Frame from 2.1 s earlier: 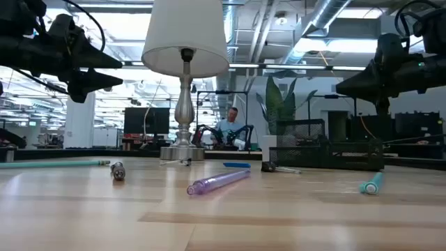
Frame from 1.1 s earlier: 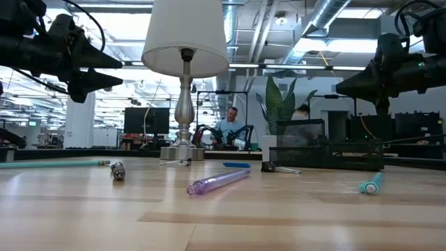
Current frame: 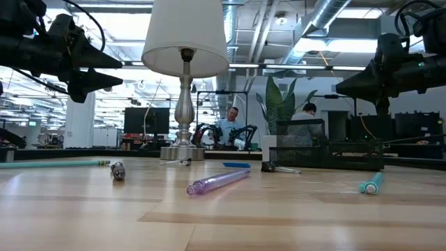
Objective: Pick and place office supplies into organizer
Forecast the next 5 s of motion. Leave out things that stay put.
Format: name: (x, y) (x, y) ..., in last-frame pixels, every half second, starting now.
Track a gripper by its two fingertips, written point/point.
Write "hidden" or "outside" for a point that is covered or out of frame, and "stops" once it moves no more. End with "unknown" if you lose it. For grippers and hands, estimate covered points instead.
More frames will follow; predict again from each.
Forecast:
yellow sticky note pad: hidden hidden hidden hidden hidden hidden hidden hidden hidden (439, 142) (375, 97)
robot's left gripper: (123, 83)/(122, 68) (124, 80)/(123, 66) (126, 57)/(123, 34) (123, 65)/(125, 45) (124, 65)/(125, 44) (124, 71)/(126, 50) (122, 84)/(126, 65) (121, 86)/(126, 67) stops
robot's right gripper: (336, 89)/(336, 91) (336, 89)/(336, 92) (335, 83)/(335, 86) (335, 69)/(335, 72) outside (406, 11)/(399, 20) outside outside outside outside (368, 91)/(368, 91)

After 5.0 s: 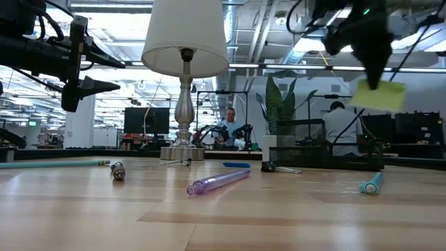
yellow sticky note pad: (378, 96) (346, 117) (355, 149) (356, 155) (356, 159) stops
robot's left gripper: (121, 87)/(125, 69) (121, 88)/(125, 69) (121, 88)/(125, 69) (122, 85)/(126, 66) (139, 25)/(138, 9) (208, 58)/(208, 47) (247, 126)/(244, 120) (247, 152)/(242, 151) (244, 174)/(239, 174) (244, 185)/(244, 185) (266, 121)/(266, 120)
robot's right gripper: (371, 90)/(371, 90) (355, 110)/(355, 110) (348, 139)/(348, 138) (358, 126)/(358, 125) (326, 25)/(327, 32) outside outside outside outside stops

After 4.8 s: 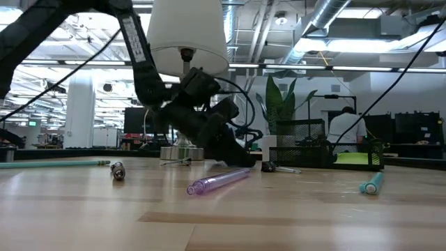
robot's left gripper: (252, 165)/(252, 164) (289, 97)/(289, 97) (305, 122)/(305, 122) (311, 137)/(311, 137) (309, 100)/(309, 100) (248, 84)/(244, 76) (277, 110)/(268, 107) (287, 147)/(273, 149) (278, 164)/(264, 166) (279, 164)/(269, 165) (276, 170)/(268, 172)

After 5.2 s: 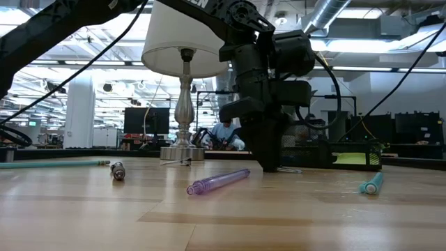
black binder clip: (279, 168) (308, 119) (301, 151) hidden hidden hidden hidden hidden hidden hidden hidden
black binder clip: (180, 162) (180, 162) (180, 162) (180, 162) (180, 162) (180, 162) (180, 162) (194, 162) (212, 162) (220, 162) (221, 162)
robot's left gripper: (276, 171)/(268, 172) (305, 116)/(303, 119) (296, 140)/(294, 146) (272, 115)/(267, 119) (206, 106)/(204, 94) (125, 113)/(122, 106) (152, 120)/(160, 111) (178, 146)/(181, 143) (185, 166)/(189, 164) (195, 163)/(202, 161) (209, 151)/(217, 149)

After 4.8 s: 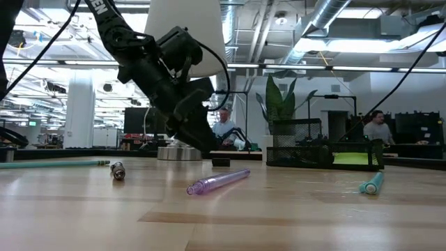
black binder clip: (221, 162) (221, 162) (225, 163) (236, 163) (242, 163) (242, 163) (242, 163) (241, 163) (240, 163) (272, 131) (286, 148)
robot's left gripper: (210, 152)/(217, 149) (212, 165)/(222, 163) (214, 175)/(225, 175) (221, 173)/(222, 173) (243, 155)/(245, 155) (248, 147)/(247, 152) (253, 148)/(247, 153) (249, 168)/(244, 172) (241, 174)/(239, 175) (280, 124)/(281, 123) (291, 141)/(294, 147)

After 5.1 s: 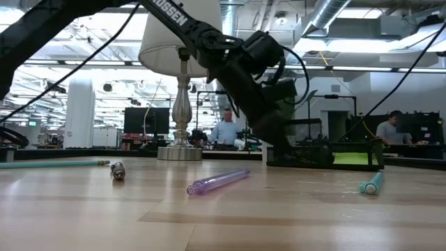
robot's left gripper: (288, 143)/(291, 149) (290, 118)/(292, 123) (269, 112)/(265, 101) (207, 108)/(202, 90) (172, 101)/(175, 82) (76, 55)/(79, 41) (167, 24)/(157, 18) (131, 100)/(107, 94) (140, 136)/(113, 132) (132, 160)/(101, 157) (139, 177)/(111, 177)

